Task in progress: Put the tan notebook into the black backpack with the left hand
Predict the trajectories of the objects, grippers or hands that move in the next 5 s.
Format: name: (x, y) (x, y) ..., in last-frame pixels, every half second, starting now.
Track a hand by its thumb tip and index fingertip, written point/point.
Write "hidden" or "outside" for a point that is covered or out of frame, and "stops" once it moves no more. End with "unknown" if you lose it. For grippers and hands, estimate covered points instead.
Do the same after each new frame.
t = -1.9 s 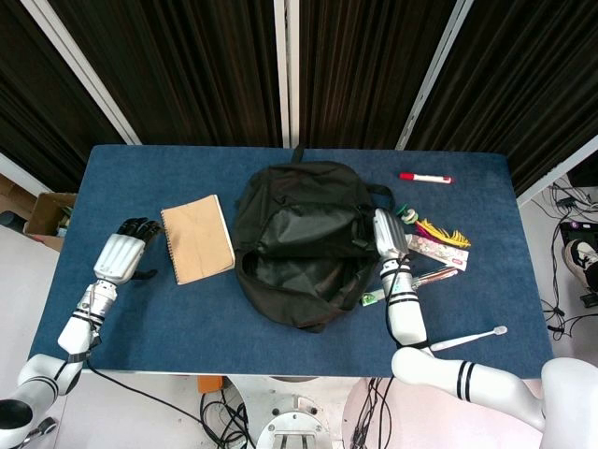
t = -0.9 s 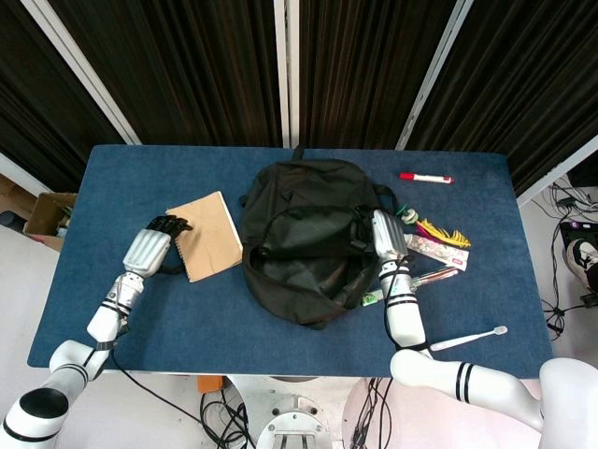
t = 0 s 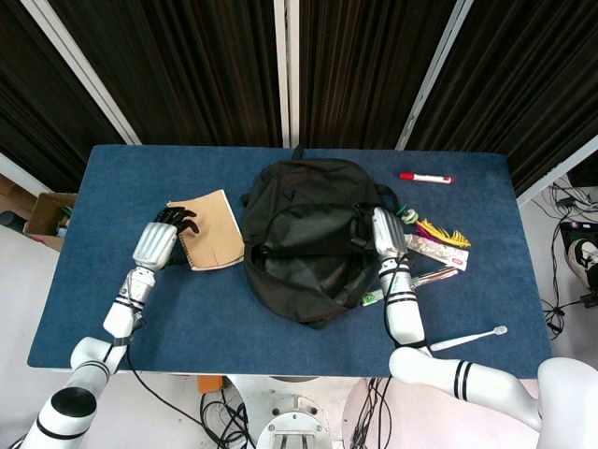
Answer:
tan spiral notebook: (209, 231) (209, 231) (205, 230) (188, 235) (205, 254) (232, 270) (275, 278) (298, 271) (291, 253) (307, 260) (304, 252)
left robot hand: (192, 259)/(198, 232) (191, 257)/(192, 239) (186, 257)/(183, 246) (165, 261)/(160, 252) (178, 280)/(174, 270) (201, 294)/(200, 285) (242, 297)/(244, 288) (272, 280)/(273, 273) (267, 261)/(269, 254) (289, 270)/(291, 263) (286, 258)/(288, 249)
right robot hand: (352, 239)/(358, 208) (352, 239)/(358, 207) (351, 239)/(356, 206) (349, 234)/(353, 203) (339, 213)/(343, 191) (328, 198)/(333, 181) (319, 194)/(323, 175) (308, 196)/(309, 181) (292, 210)/(288, 193) (292, 208)/(287, 193) (289, 211)/(284, 196)

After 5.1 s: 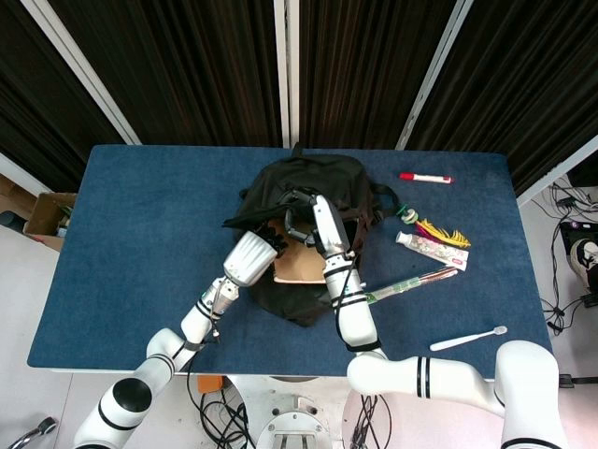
tan spiral notebook: (302, 250) (300, 251) (300, 252) (300, 252) (300, 251) (301, 249) (300, 240) (298, 237) (296, 236) hidden hidden
left robot hand: (283, 254)/(286, 245) (272, 251)/(279, 234) (256, 268)/(261, 235) (267, 295)/(278, 254) (280, 294)/(300, 264) (287, 285)/(302, 257) (289, 267)/(297, 244) (280, 267)/(289, 242) (230, 277)/(235, 245) (149, 279)/(143, 242) (94, 277)/(80, 240)
right robot hand: (289, 211)/(283, 196) (293, 211)/(290, 194) (296, 211)/(292, 195) (297, 213)/(293, 197) (299, 213)/(294, 198) (299, 215)/(293, 200) (296, 219)/(289, 204) (297, 217)/(289, 203) (299, 219)/(292, 206) (288, 259)/(282, 229) (321, 290)/(315, 233)

